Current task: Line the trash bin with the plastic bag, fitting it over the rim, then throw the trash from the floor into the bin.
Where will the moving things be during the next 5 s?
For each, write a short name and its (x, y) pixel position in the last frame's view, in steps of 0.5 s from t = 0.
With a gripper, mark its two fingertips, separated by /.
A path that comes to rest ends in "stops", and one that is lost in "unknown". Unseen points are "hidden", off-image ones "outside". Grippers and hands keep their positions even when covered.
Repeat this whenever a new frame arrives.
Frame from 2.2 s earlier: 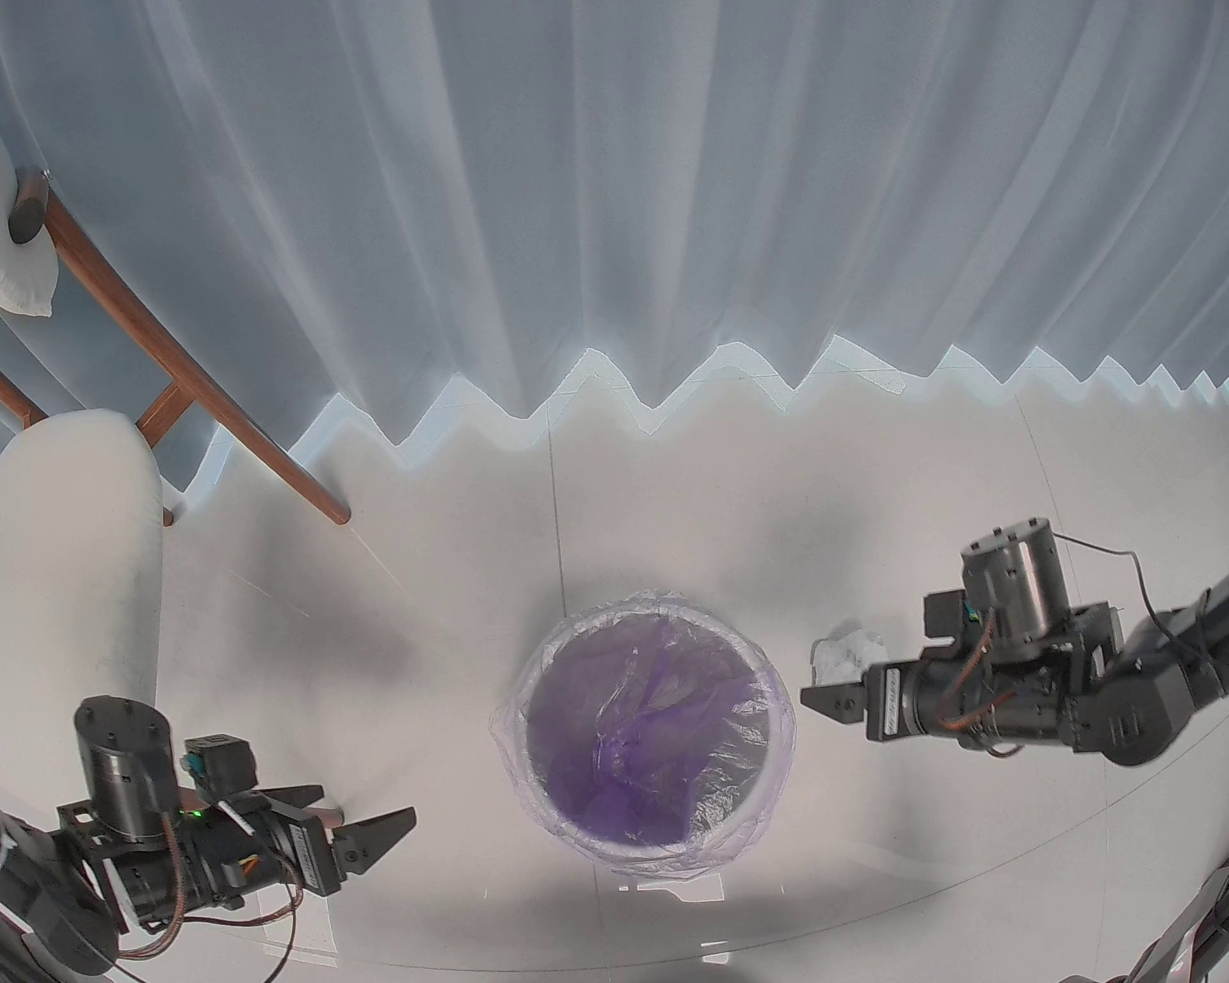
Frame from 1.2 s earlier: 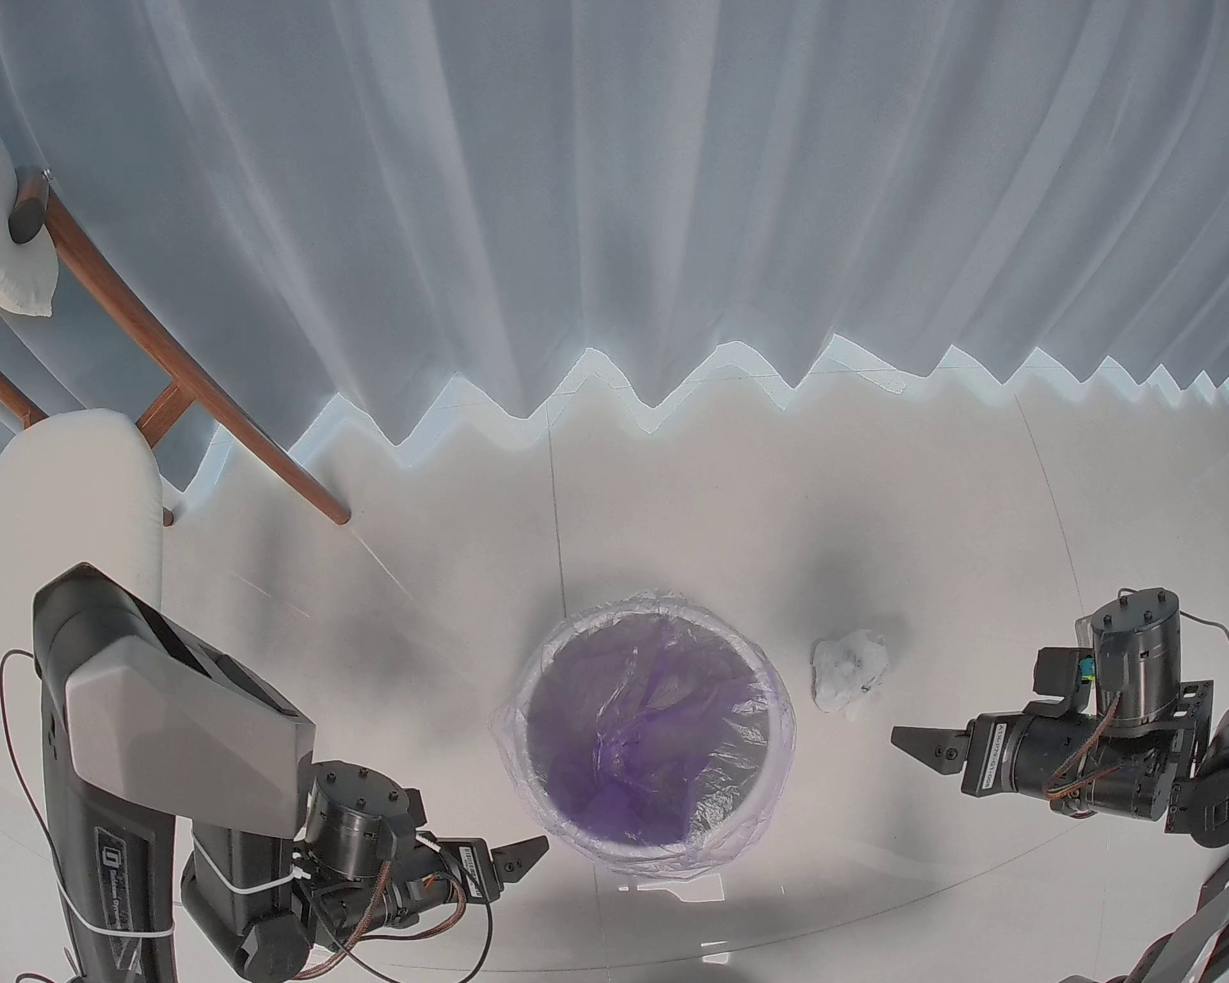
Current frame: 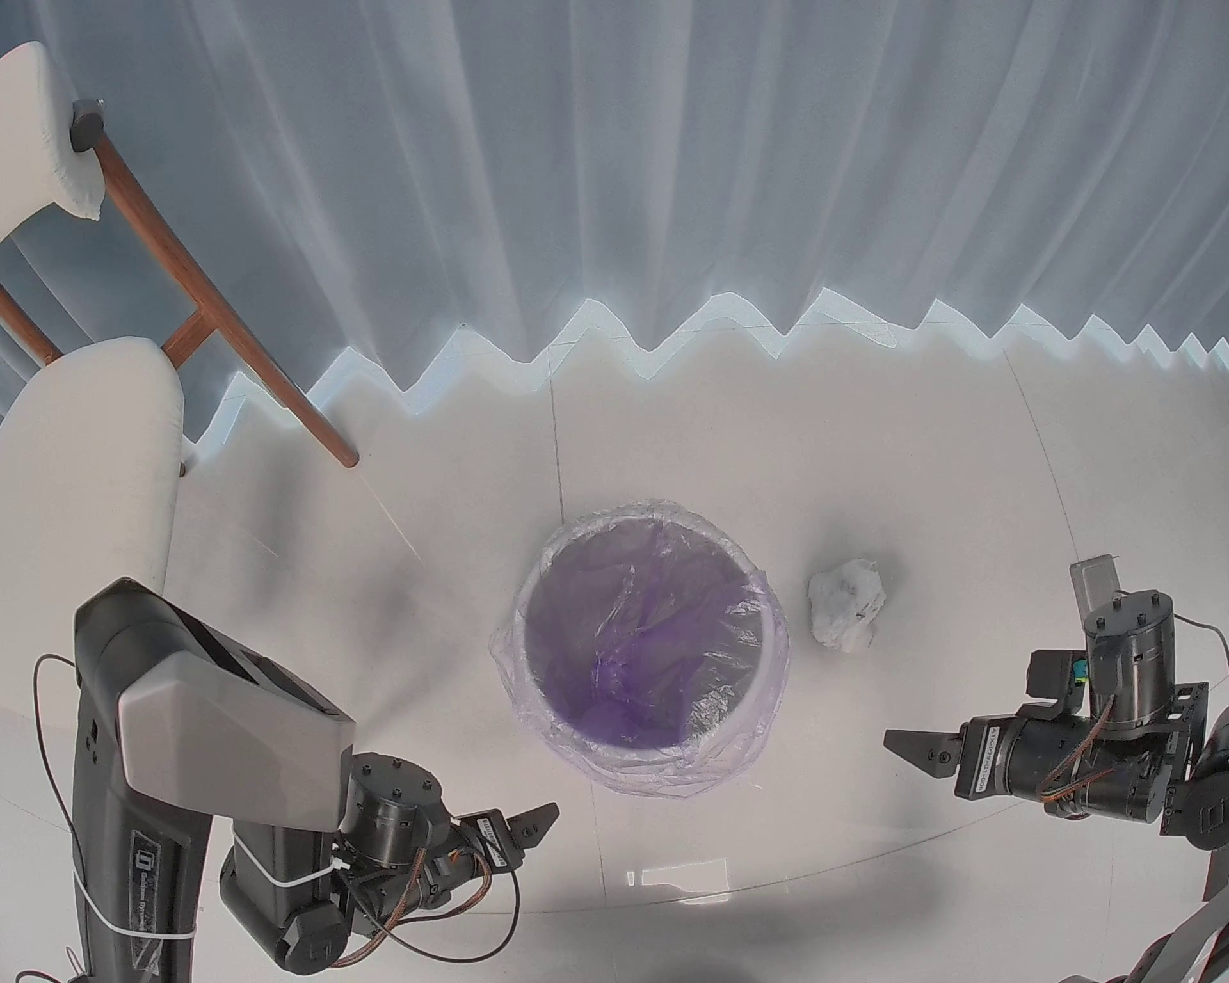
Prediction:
robot's left gripper: (470, 826)/(552, 809) (498, 795)/(578, 782) (501, 768)/(577, 754) (522, 738)/(526, 737) (520, 741)/(524, 741) (478, 733)/(555, 729) (418, 731)/(504, 726) (328, 591)/(409, 565) (286, 460)/(331, 372) (268, 557)/(320, 477) (253, 628)/(311, 574)
robot's right gripper: (889, 744)/(970, 737) (888, 738)/(969, 731) (888, 735)/(968, 728) (888, 734)/(968, 728) (889, 734)/(970, 728) (890, 734)/(970, 728) (894, 744)/(974, 737) (909, 772)/(987, 766) (916, 763)/(993, 764) (911, 663)/(984, 680) (882, 594)/(951, 612)

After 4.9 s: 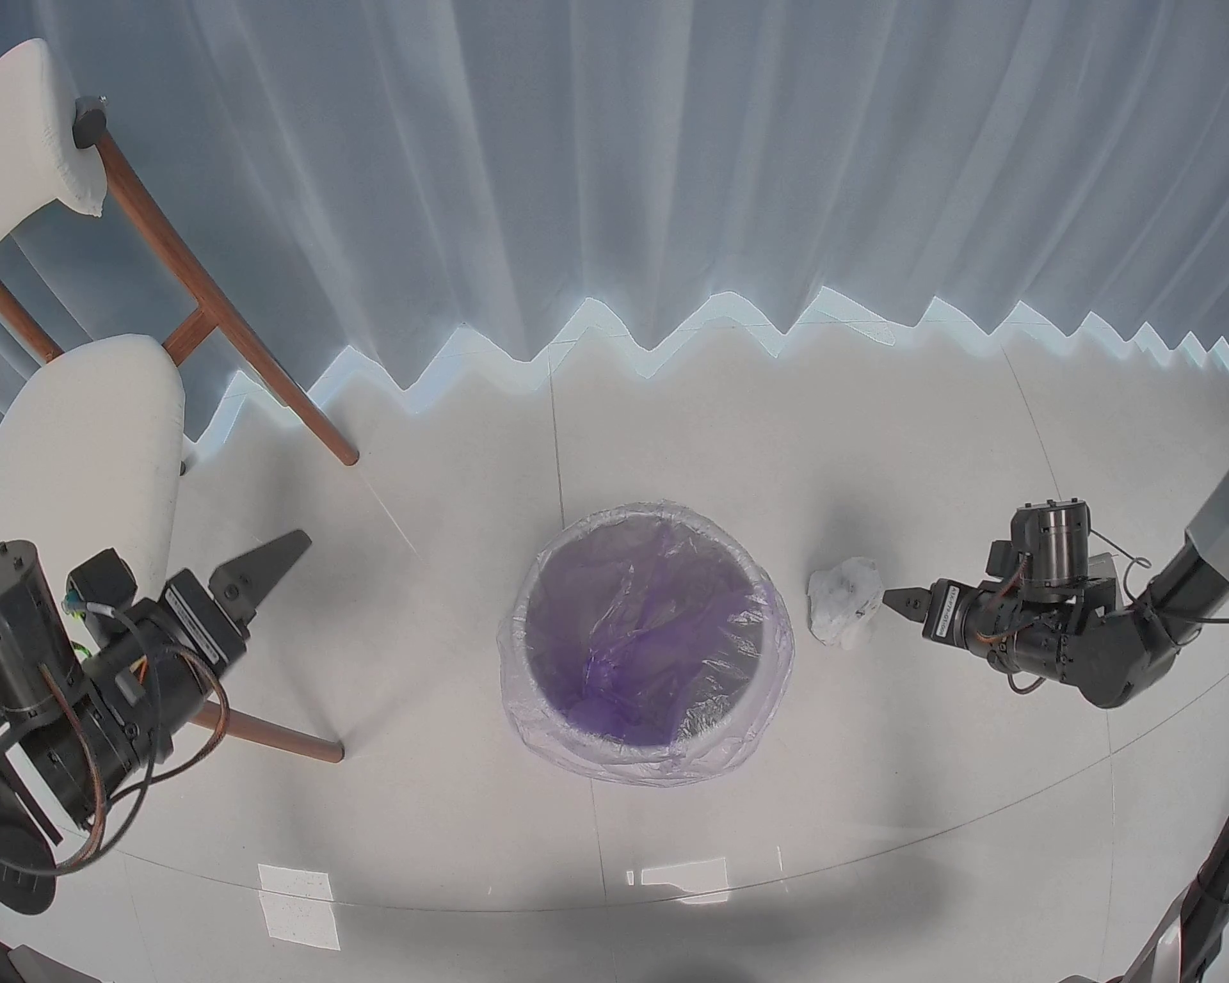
crumpled white paper: (845, 603) (845, 603) (845, 603) (857, 581) (869, 560) (885, 561) (908, 596) (931, 632) (915, 651) (818, 624) (712, 601)
robot's left gripper: (251, 609)/(304, 544) (257, 655)/(320, 617) (256, 660)/(319, 622) (256, 664)/(320, 626) (252, 674)/(317, 638) (236, 674)/(302, 642) (215, 674)/(282, 648) (126, 648)/(206, 653) (79, 735)/(164, 767) (81, 829)/(176, 889) (89, 833)/(187, 905)
robot's right gripper: (887, 603)/(957, 622) (868, 586)/(932, 602) (838, 578)/(900, 593) (838, 587)/(869, 594) (859, 570)/(864, 571) (907, 539)/(913, 541) (976, 593)/(983, 595) (982, 632)/(989, 632) (928, 646)/(935, 644) (820, 607)/(828, 603) (716, 590)/(725, 586)

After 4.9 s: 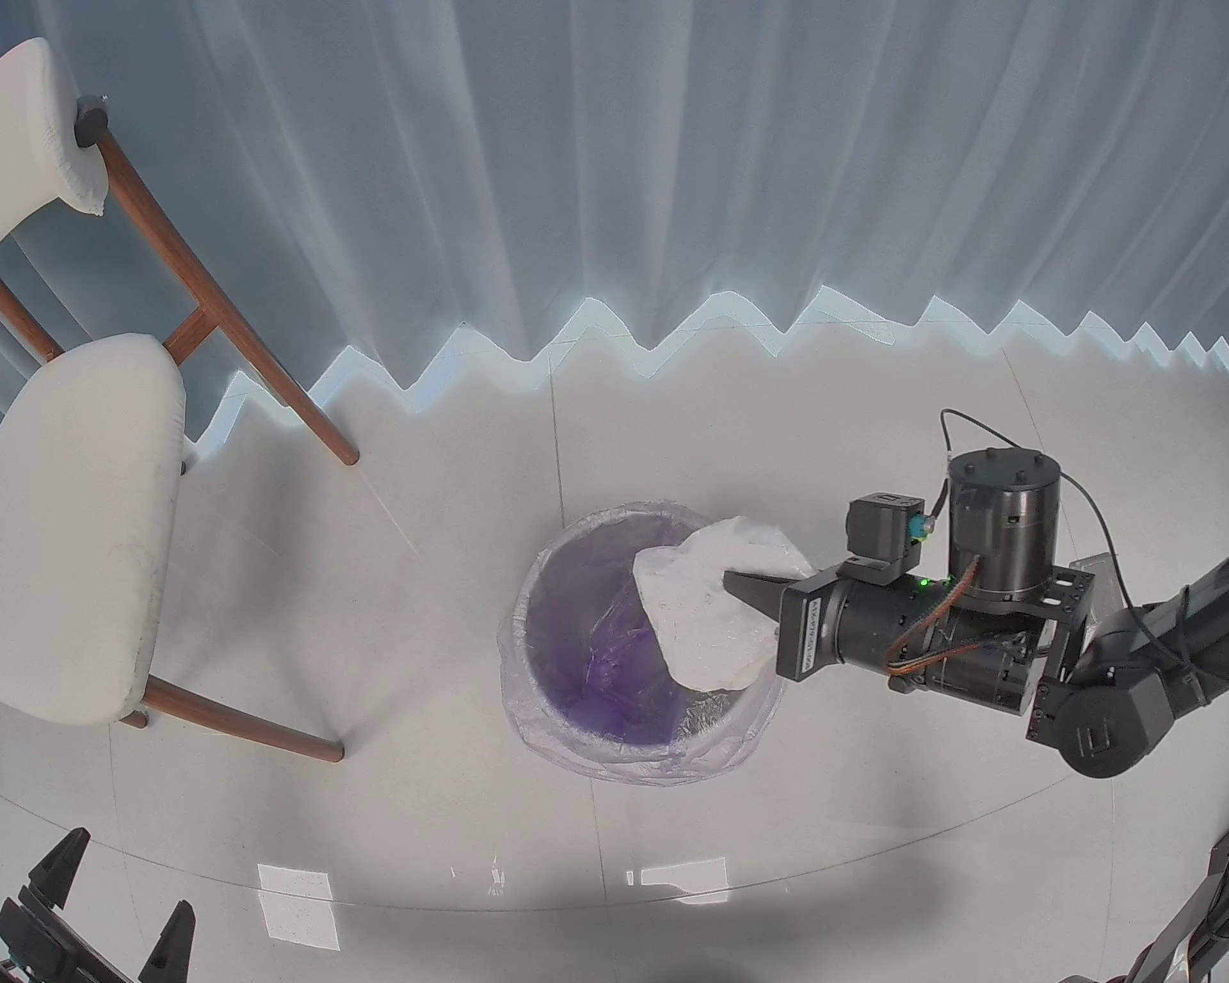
crumpled white paper: (720, 601) (680, 603) (640, 604) (620, 609) (628, 614) (636, 640) stops
robot's right gripper: (728, 588)/(736, 584) (675, 586)/(684, 583) (642, 593)/(650, 590) (627, 596)/(635, 593) (634, 601)/(641, 599) (595, 604)/(673, 582) (606, 582)/(688, 560) (673, 568)/(764, 547) (829, 526)/(916, 514) (975, 527)/(1051, 523) (1062, 569)/(1131, 562)

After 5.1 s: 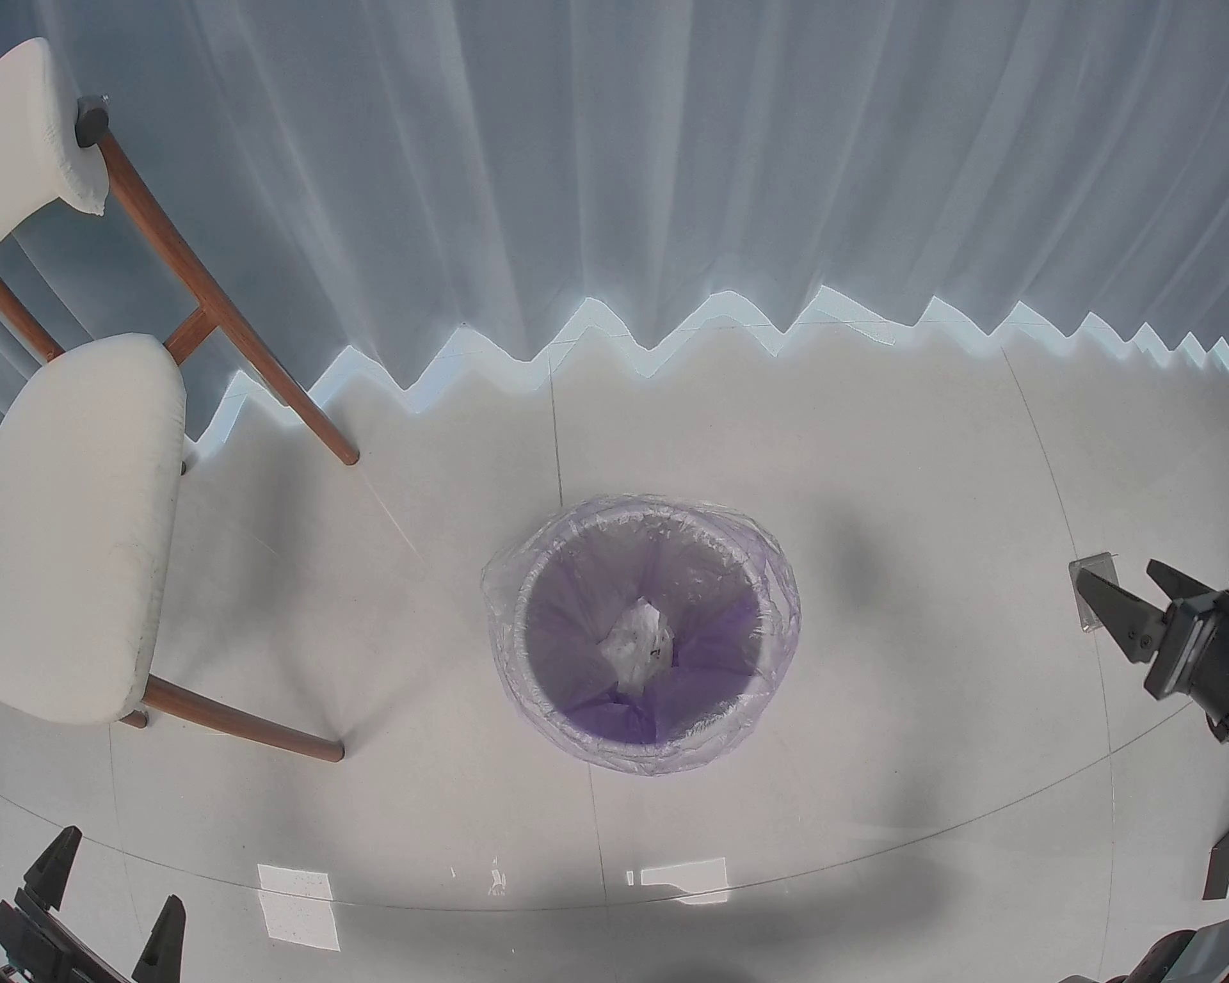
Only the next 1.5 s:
robot's right gripper: (1082, 585)/(1148, 576) (1145, 677)/(1203, 651) (1174, 775)/outside (1172, 834)/outside

